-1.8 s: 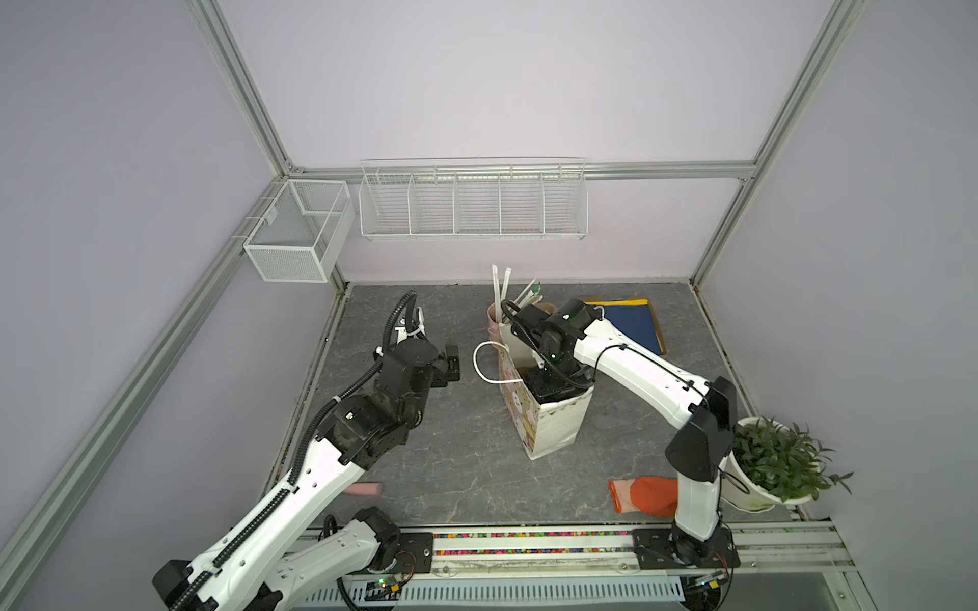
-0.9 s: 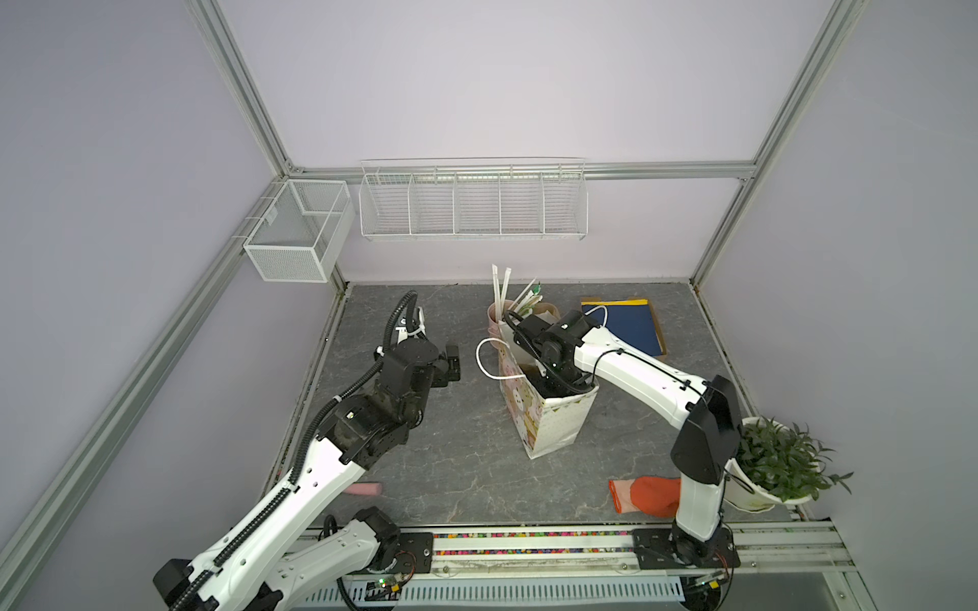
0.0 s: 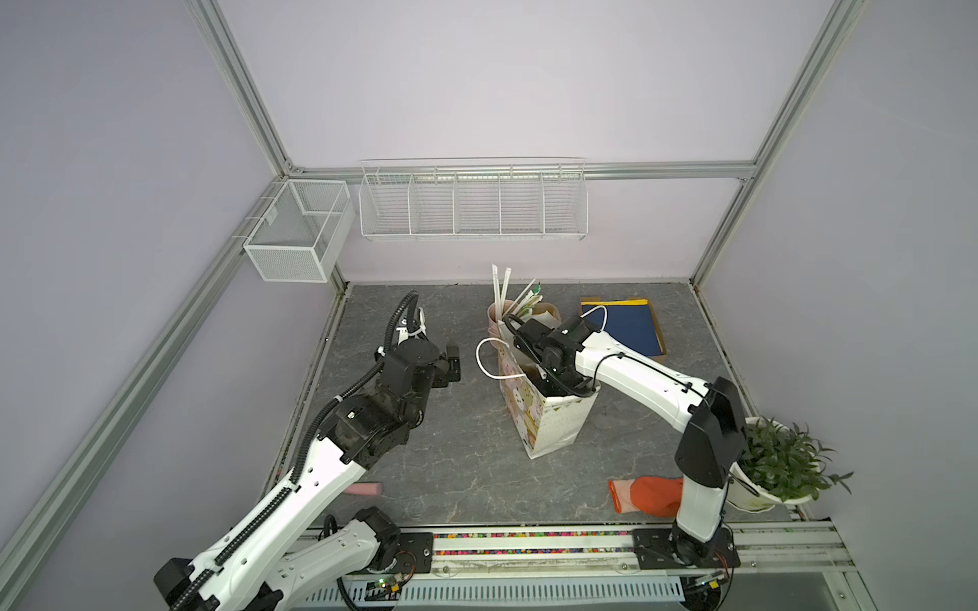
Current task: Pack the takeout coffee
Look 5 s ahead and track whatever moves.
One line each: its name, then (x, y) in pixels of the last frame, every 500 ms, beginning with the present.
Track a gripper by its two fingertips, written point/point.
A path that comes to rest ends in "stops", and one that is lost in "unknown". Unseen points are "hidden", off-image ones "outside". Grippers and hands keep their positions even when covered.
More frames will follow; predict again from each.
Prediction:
robot's right gripper: (541, 413)/(569, 404) (540, 414)/(568, 404) (538, 415)/(569, 404) (535, 415)/(568, 403) (537, 416)/(569, 403) (533, 415)/(568, 402) (529, 415)/(566, 400) (526, 409)/(564, 394) (528, 401)/(565, 387) (530, 397)/(567, 382) (522, 384)/(559, 369)

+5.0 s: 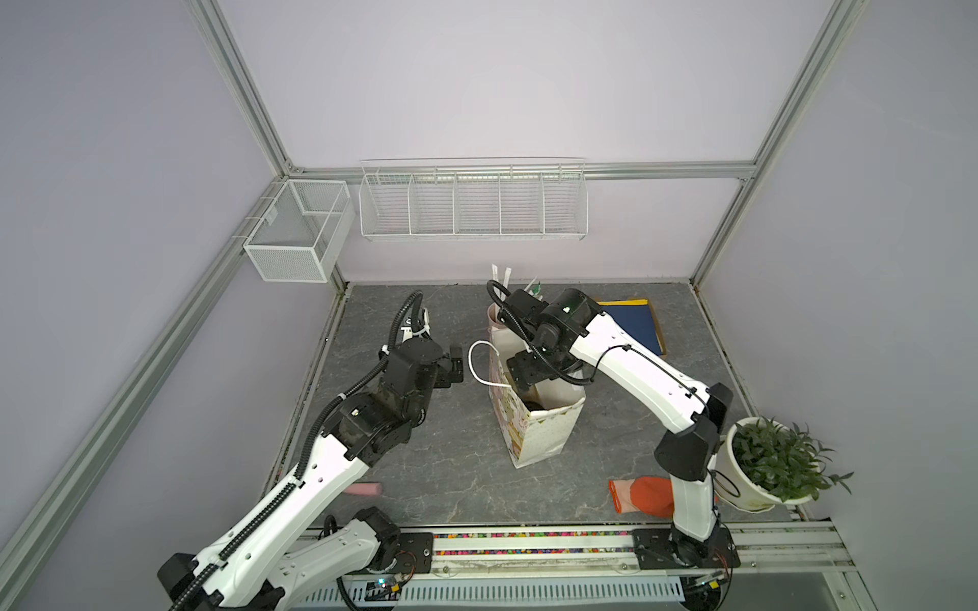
robot's left gripper: (406, 345)/(454, 344) (406, 345)/(454, 344) (397, 345)/(445, 341) (398, 334)/(444, 324) (440, 306)/(471, 289) (472, 292)/(493, 280) (486, 280)/(499, 273) (494, 276)/(502, 273) (495, 276)/(500, 274) (495, 275)/(496, 275) (490, 265)/(491, 265)
robot's right gripper: (522, 384)/(559, 369) (513, 363)/(553, 347) (546, 324)/(586, 309) (533, 305)/(570, 294) (546, 301)/(581, 287) (555, 308)/(590, 292) (559, 316)/(594, 300) (557, 317)/(590, 300) stops

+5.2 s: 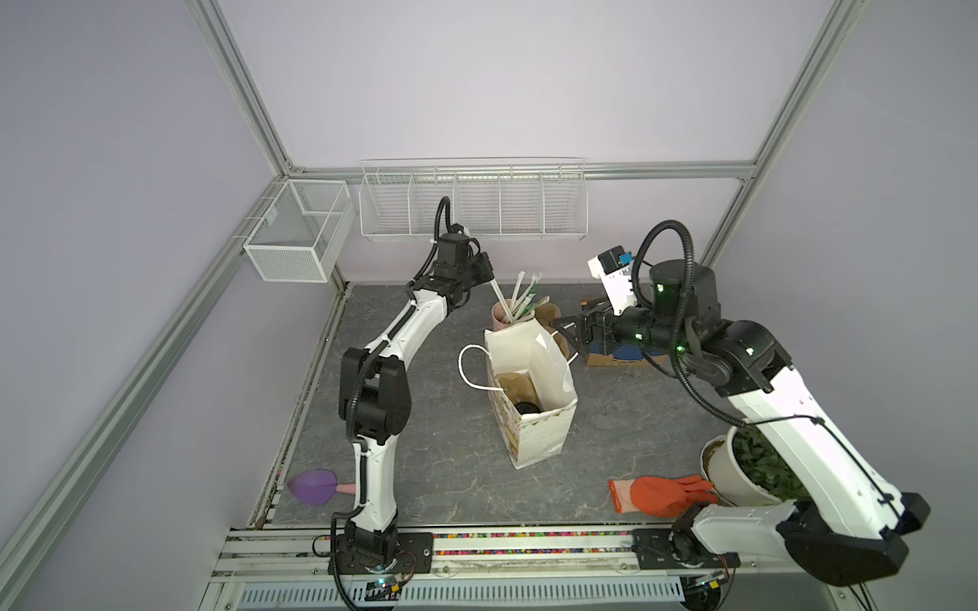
white wrapped straw: (501, 299) (501, 299) (501, 299) (502, 296) (504, 286) (506, 275) (510, 280) stops
robot's left gripper: (489, 264)/(490, 264) (490, 264)/(491, 264) (491, 264)/(492, 264) (491, 262)/(492, 261) (490, 246)/(491, 246) (499, 243)/(500, 243) (505, 249)/(506, 249) stops
robot's right gripper: (554, 323)/(586, 305) (553, 322)/(585, 306) (553, 321)/(582, 305) (551, 326)/(580, 311) (550, 331)/(579, 316) (537, 314)/(569, 297) (525, 274)/(547, 268) (512, 270)/(529, 266) stops

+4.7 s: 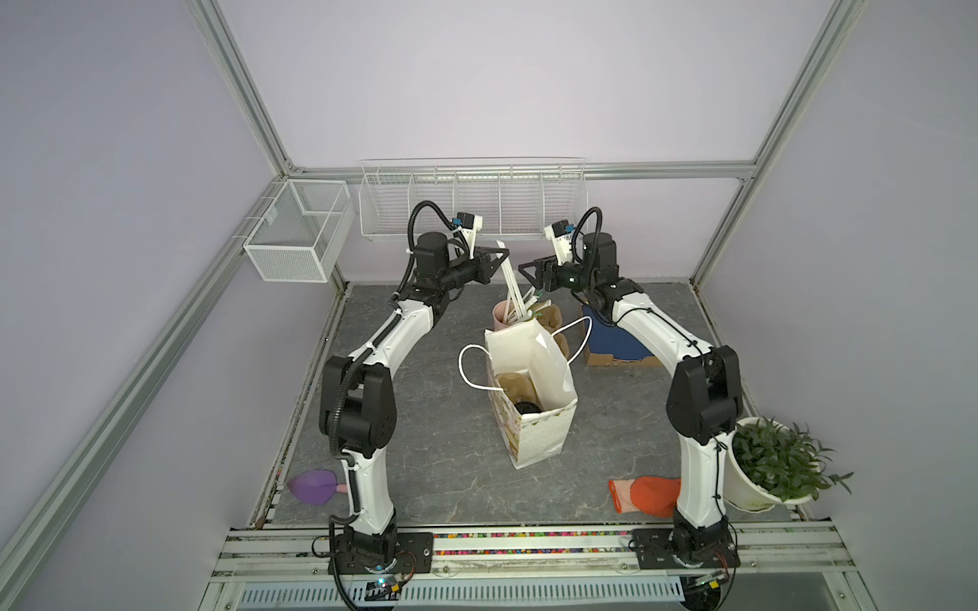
white wrapped straw: (512, 283) (513, 283) (513, 283) (513, 283) (520, 280) (534, 270) (542, 285) (520, 377) stops
robot's left gripper: (509, 252)/(509, 253) (510, 253)/(511, 253) (511, 252)/(512, 253) (511, 252)/(512, 253) (510, 255)/(517, 257) (487, 241)/(501, 243) (448, 249)/(467, 242) (440, 280)/(459, 269) (439, 289)/(461, 277) (423, 317)/(448, 303) (397, 341)/(432, 330)
robot's right gripper: (518, 267)/(532, 263) (515, 268)/(525, 263) (512, 277)/(520, 274) (512, 278)/(513, 277) (517, 274)/(517, 274) (536, 252)/(537, 251) (535, 279)/(537, 276) (513, 338)/(527, 321) (593, 264)/(626, 263) (606, 311)/(638, 316) (608, 314)/(637, 317)

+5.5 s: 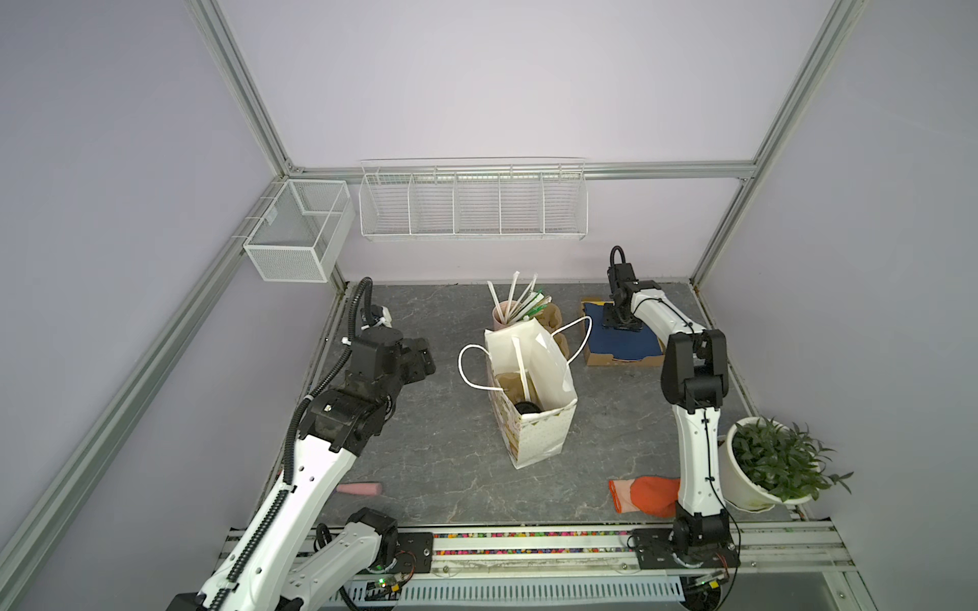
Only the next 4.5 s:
blue napkin: (622, 331) (623, 331) (621, 304) (619, 276) (574, 318) (528, 368) stops
robot's left gripper: (387, 353)/(425, 343) (382, 353)/(420, 342) (385, 354)/(422, 342) (386, 354)/(423, 342) (386, 354)/(423, 343) (386, 355)/(423, 344) (387, 356)/(424, 345) (376, 362)/(416, 350) (368, 374)/(410, 363) (360, 375)/(398, 363)
robot's right gripper: (609, 324)/(629, 326) (616, 326)/(622, 327) (628, 307)/(630, 308) (640, 273)/(642, 274) (556, 307)/(557, 306) (524, 370)/(526, 370) (526, 347)/(545, 337) (637, 349)/(681, 341) (668, 369)/(710, 377) (650, 369)/(685, 375)

